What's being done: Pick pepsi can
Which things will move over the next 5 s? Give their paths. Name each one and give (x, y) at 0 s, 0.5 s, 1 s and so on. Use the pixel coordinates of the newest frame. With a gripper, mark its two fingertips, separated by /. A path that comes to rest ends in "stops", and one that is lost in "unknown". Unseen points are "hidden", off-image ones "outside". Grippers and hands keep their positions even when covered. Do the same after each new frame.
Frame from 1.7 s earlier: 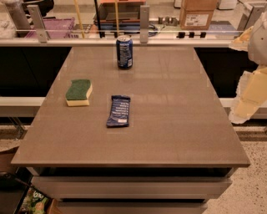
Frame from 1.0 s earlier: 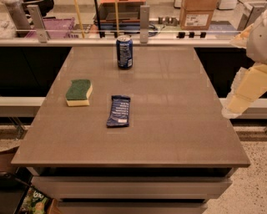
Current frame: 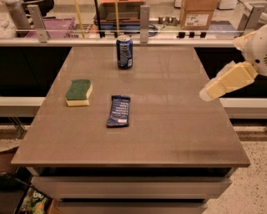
robot gripper: (204, 96)/(234, 42) (195, 89)/(229, 37) (186, 82)/(224, 32) (185, 79)/(223, 28) (176, 70)/(213, 20) (166, 66)/(201, 22) (155, 63)/(189, 23) (144, 59)/(178, 24) (133, 53)/(169, 24) (126, 54)/(162, 27) (123, 55)/(157, 29)

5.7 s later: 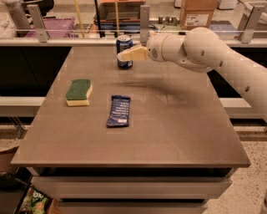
blue pepsi can: (125, 52) (125, 52) (125, 52) (125, 52) (124, 52) (124, 52) (123, 52) (122, 51) (125, 47) (128, 41) (129, 36)
robot gripper: (119, 57)/(150, 33) (119, 54)/(148, 30) (118, 52)/(145, 30) (113, 53)/(140, 30) (112, 51)/(132, 32) (113, 47)/(124, 35) (113, 46)/(121, 37) (112, 45)/(120, 36) (115, 42)/(123, 31) (118, 36)/(126, 24) (117, 31)/(126, 17)

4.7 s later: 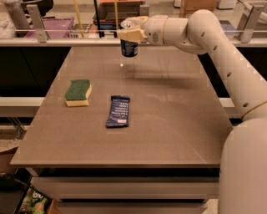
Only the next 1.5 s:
blue pepsi can: (129, 39) (129, 34) (129, 28) (131, 20)
robot gripper: (118, 34)/(126, 21) (117, 29)/(126, 15) (115, 23)/(125, 7) (116, 15)/(127, 2)

